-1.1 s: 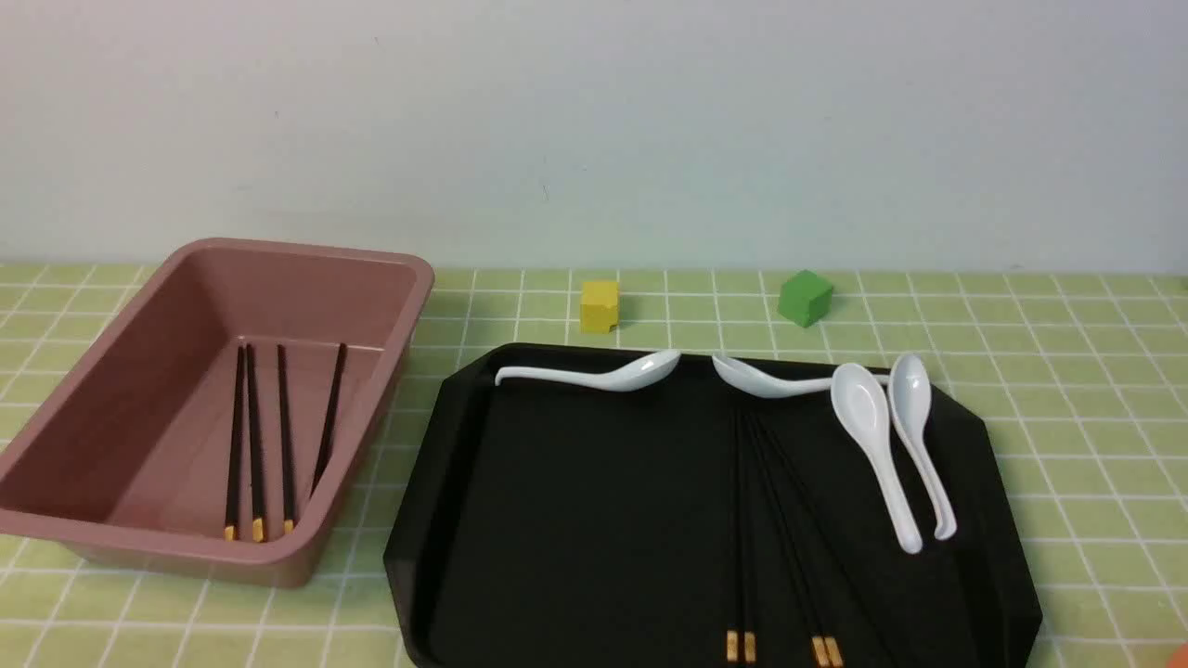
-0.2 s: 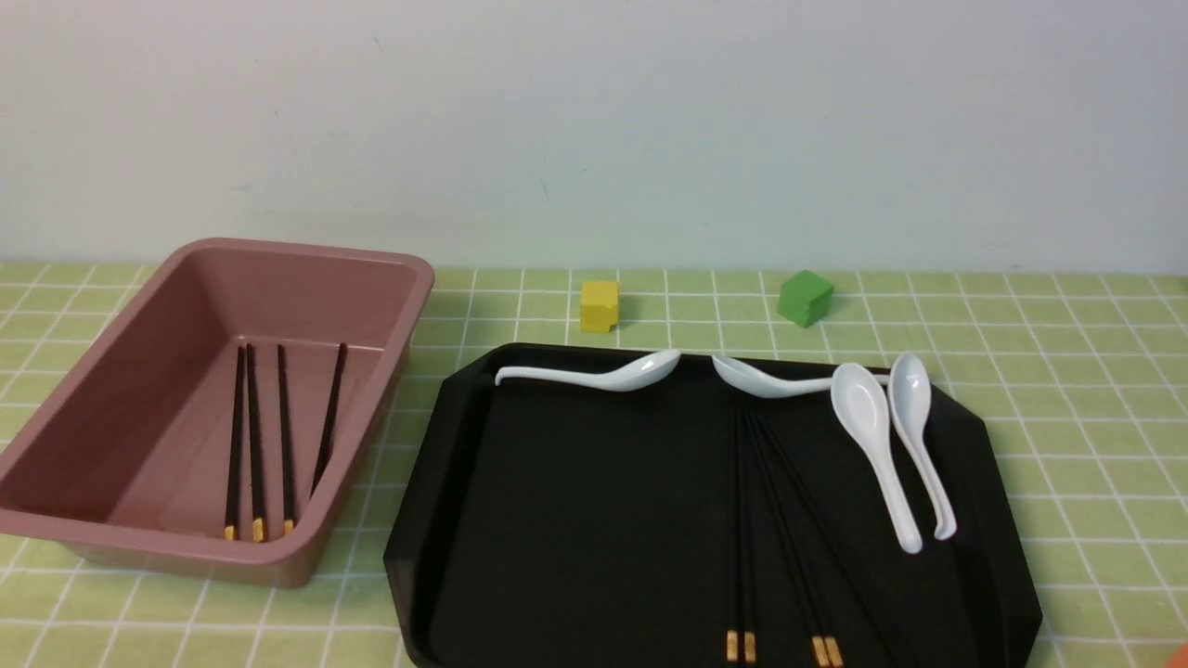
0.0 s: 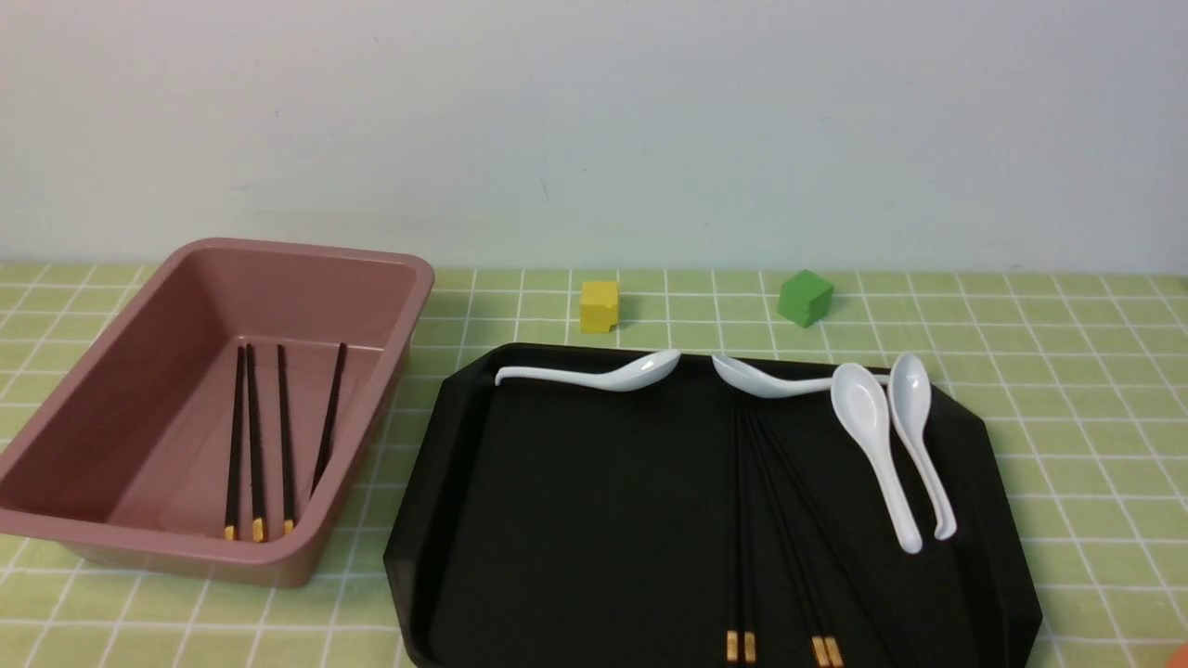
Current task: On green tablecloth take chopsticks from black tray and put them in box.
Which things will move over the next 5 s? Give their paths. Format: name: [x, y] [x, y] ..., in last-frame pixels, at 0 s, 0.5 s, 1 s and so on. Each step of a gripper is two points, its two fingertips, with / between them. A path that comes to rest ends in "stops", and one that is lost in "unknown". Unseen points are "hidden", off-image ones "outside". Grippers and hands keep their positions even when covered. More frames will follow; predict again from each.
black chopstick with gold band: [735, 544] [735, 544] [735, 544] [735, 544] [735, 544] [735, 544] [735, 544] [732, 542] [710, 526] [533, 400] [278, 309]
black chopstick with gold band: [746, 544] [746, 544] [746, 544] [746, 544] [746, 544] [746, 544] [746, 544] [743, 542] [721, 526] [542, 400] [280, 293]
robot's right gripper: outside outside outside outside [1015, 611]/[1055, 612] [757, 628]/[795, 625] [732, 606]/[782, 609] [727, 627]/[782, 630] [732, 628]/[754, 629] [567, 470]/[588, 472] [242, 380]/[274, 384]

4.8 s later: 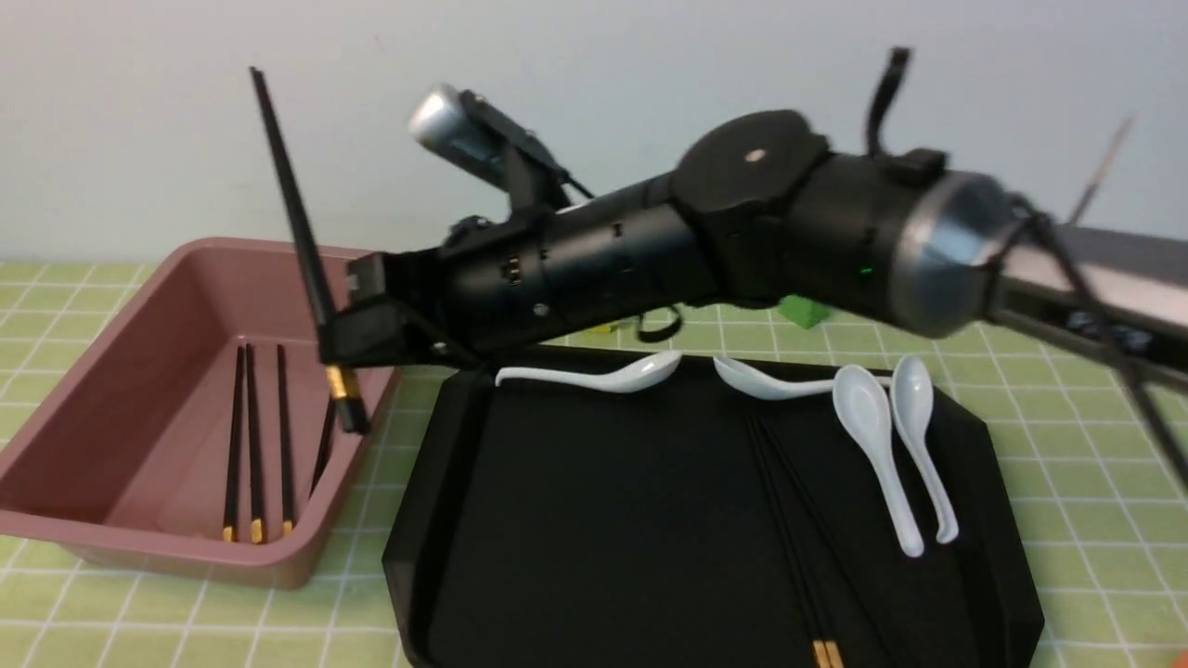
black chopstick with gold band: [301, 250] [232, 427] [236, 451] stops
black chopstick with gold band: [310, 250] [221, 379] [261, 355] [271, 351] stops
robot's right gripper: [322, 344]/[342, 348] [230, 425]/[275, 427] [396, 299]/[396, 299] [1068, 148]/[1070, 147] [1093, 553]/[1095, 551] [1073, 542]/[1078, 538] [1072, 551]/[1079, 546] outside outside outside outside

